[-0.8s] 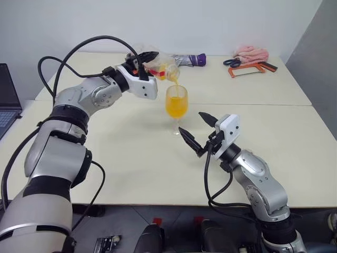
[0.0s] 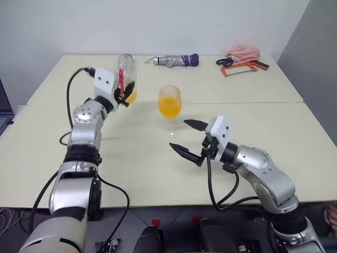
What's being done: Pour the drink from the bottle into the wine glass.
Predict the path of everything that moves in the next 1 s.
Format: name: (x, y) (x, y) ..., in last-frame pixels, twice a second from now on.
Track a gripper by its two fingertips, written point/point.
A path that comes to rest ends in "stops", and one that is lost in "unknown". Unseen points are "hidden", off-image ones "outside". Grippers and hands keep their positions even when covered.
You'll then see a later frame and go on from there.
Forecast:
clear plastic juice bottle: (127, 79) (107, 108) (106, 110)
left gripper: (134, 82)/(116, 80) (114, 107)/(95, 106) (118, 111)/(91, 108)
right gripper: (169, 143)/(184, 121) (154, 138)/(169, 117) (155, 138)/(170, 117)

